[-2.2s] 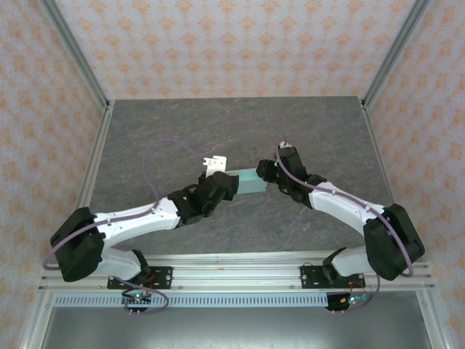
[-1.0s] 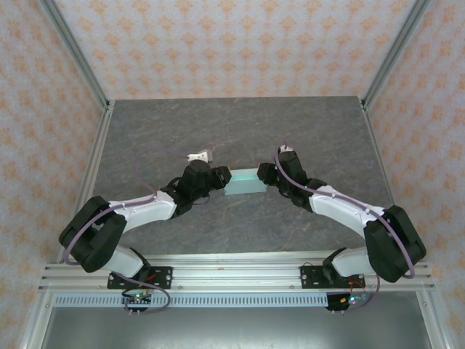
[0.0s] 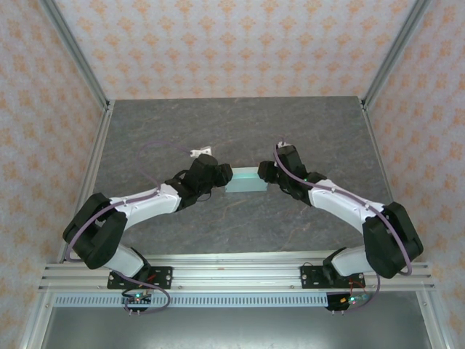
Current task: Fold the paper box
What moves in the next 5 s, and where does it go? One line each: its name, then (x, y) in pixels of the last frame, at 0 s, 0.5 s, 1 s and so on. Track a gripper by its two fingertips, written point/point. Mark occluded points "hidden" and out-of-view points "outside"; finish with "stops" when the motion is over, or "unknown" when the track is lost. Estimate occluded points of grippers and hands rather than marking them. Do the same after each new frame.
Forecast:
robot's left gripper: (217, 172)/(228, 169) (221, 171)/(230, 169) (223, 172)/(230, 170) (226, 174)/(230, 173) (226, 172)/(229, 171) (223, 172)/(232, 170) (222, 173)/(233, 170) (227, 176)/(233, 174) (228, 175)/(231, 174) (228, 173)/(230, 172) (223, 175)/(232, 173)

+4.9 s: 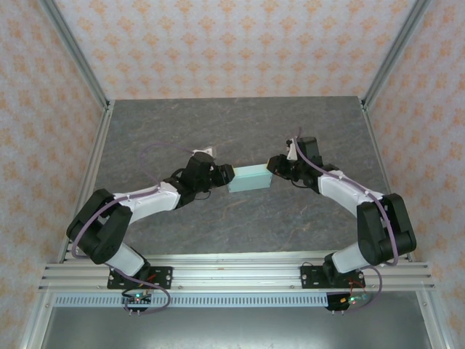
robot's right gripper: (269, 167)/(272, 168) (269, 169)/(276, 172) (268, 171)/(275, 175) (269, 176)/(277, 181) (268, 177)/(277, 182) (272, 181)/(277, 185) (273, 182)/(276, 184) (274, 181)/(275, 182) (275, 177)/(275, 177) stops

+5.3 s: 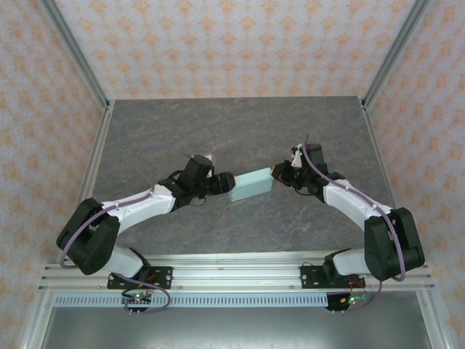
light blue paper box: (251, 184) (251, 184) (252, 181) (252, 177) (251, 176) (250, 180) (248, 184) (247, 180) (244, 169) (240, 158) (240, 158)
robot's left gripper: (217, 185)/(232, 181) (219, 188)/(231, 185) (229, 185)/(233, 184) (227, 179)/(231, 178) (225, 172)/(231, 171) (223, 179)/(230, 178) (219, 193)/(226, 191) (222, 188)/(235, 185) (224, 172)/(235, 169) (206, 154)/(222, 151) (138, 156)/(166, 149)
robot's right gripper: (273, 174)/(274, 174) (273, 174)/(274, 174) (275, 171)/(276, 171) (275, 170)/(276, 170) (272, 165)/(274, 166) (271, 176)/(274, 177) (272, 189)/(274, 190) (266, 183)/(274, 186) (260, 165)/(266, 167) (263, 145)/(273, 148) (306, 143)/(333, 148)

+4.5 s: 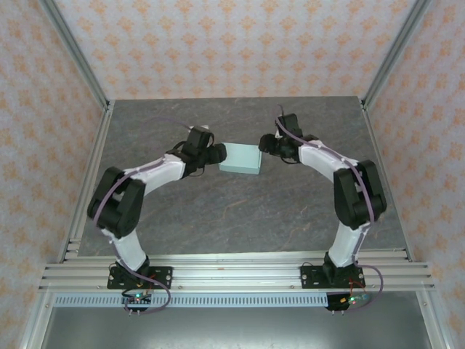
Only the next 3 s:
robot's left gripper: (206, 153)/(221, 151) (137, 156)/(165, 149) (125, 171)/(150, 163) (138, 165)/(163, 161) stops
robot's right gripper: (263, 145)/(274, 147) (306, 144)/(334, 149) (314, 161)/(339, 166) (316, 161)/(340, 167) stops

